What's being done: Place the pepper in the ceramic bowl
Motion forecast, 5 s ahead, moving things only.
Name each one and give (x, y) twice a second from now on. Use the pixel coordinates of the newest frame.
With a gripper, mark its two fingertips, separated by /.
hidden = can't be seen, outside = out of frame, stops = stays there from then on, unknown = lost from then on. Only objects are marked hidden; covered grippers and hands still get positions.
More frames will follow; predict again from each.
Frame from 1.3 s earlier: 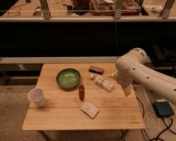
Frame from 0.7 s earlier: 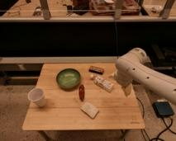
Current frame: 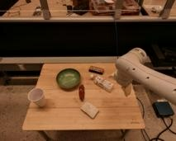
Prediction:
robot's right gripper: (125, 93)/(110, 78) (121, 91)/(105, 77) (112, 90)/(97, 76) (104, 92)/(90, 78) (99, 95)/(86, 82) (95, 97)/(82, 84) (92, 99)/(80, 86) (90, 100)/(79, 86) (89, 100)/(78, 86) (92, 95)/(75, 89) (91, 95)/(74, 91)

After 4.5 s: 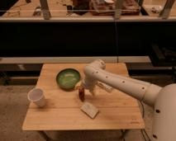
red pepper: (82, 93) (82, 93) (82, 93) (82, 93) (82, 93) (82, 93) (82, 93) (84, 92) (80, 86) (81, 81) (77, 78)
robot's right gripper: (92, 95)/(75, 89) (91, 95)/(74, 91) (91, 95)/(74, 92) (91, 93)/(75, 90) (90, 92)/(73, 92) (90, 93)/(74, 93) (89, 93)/(76, 92) (86, 90)/(79, 89) (82, 85)/(75, 84) (84, 79)/(77, 78) (80, 77)/(74, 75)

